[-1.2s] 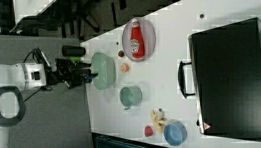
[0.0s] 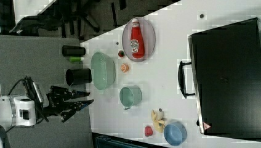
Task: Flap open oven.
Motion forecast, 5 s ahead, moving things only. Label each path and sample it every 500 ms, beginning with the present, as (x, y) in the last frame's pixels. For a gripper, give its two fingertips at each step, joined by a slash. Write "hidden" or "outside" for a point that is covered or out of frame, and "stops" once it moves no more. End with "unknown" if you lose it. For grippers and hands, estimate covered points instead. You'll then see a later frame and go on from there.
oven door with black handle: (192, 81) (192, 81) (192, 81) (192, 81) (192, 81) (192, 81) (192, 81) (190, 80) (187, 79) (185, 78) (184, 78)
robot gripper: (94, 101)/(90, 94) (108, 97)/(105, 92) (129, 93)/(126, 90) (160, 90)/(156, 88) (179, 89)/(175, 87) (185, 87)/(181, 85) (189, 85)/(185, 83) (190, 82)/(187, 82) (184, 80)/(181, 80) (179, 81)/(177, 81) (177, 82)/(175, 81)

